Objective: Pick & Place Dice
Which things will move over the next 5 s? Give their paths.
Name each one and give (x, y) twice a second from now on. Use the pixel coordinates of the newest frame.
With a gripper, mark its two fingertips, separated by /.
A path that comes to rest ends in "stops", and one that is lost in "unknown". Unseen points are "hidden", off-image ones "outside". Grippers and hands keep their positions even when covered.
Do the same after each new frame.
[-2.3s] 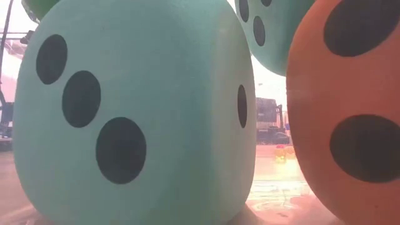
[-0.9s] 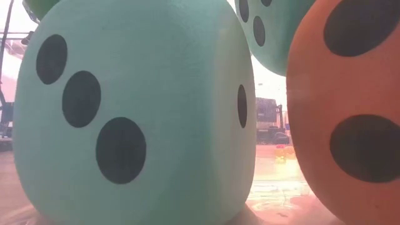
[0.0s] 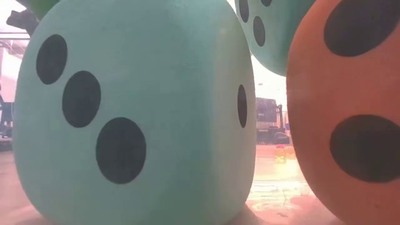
left gripper: (53, 53)/(66, 44) (50, 31)/(62, 22) outside outside outside outside outside outside outside outside outside

